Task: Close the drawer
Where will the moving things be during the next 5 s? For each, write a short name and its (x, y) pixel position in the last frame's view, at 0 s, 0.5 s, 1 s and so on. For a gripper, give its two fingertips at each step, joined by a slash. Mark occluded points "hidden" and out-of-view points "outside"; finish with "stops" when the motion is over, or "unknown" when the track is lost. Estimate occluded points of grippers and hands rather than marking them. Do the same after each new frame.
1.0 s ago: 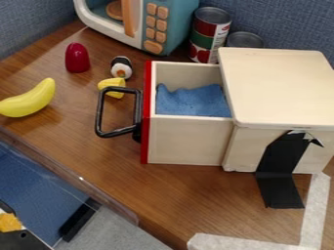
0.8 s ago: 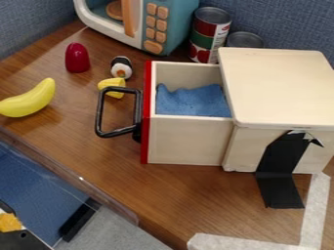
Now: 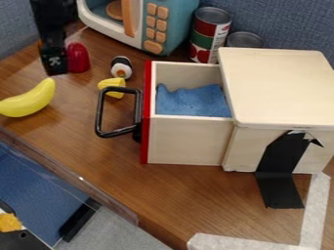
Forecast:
wooden drawer with red front: (185, 113) (185, 113) (185, 113) (187, 113) (197, 114) (207, 114) (216, 115) (223, 114) (228, 114) stops
black robot gripper: (56, 74)/(55, 68) (57, 102)/(56, 97) (58, 115)/(57, 110) (64, 127)/(63, 122) (82, 129)/(82, 123) (100, 131)/(101, 125) (120, 127)/(121, 121) (144, 116)/(144, 111) (150, 111)/(150, 105) (119, 78)/(118, 73) (108, 109)/(108, 103)

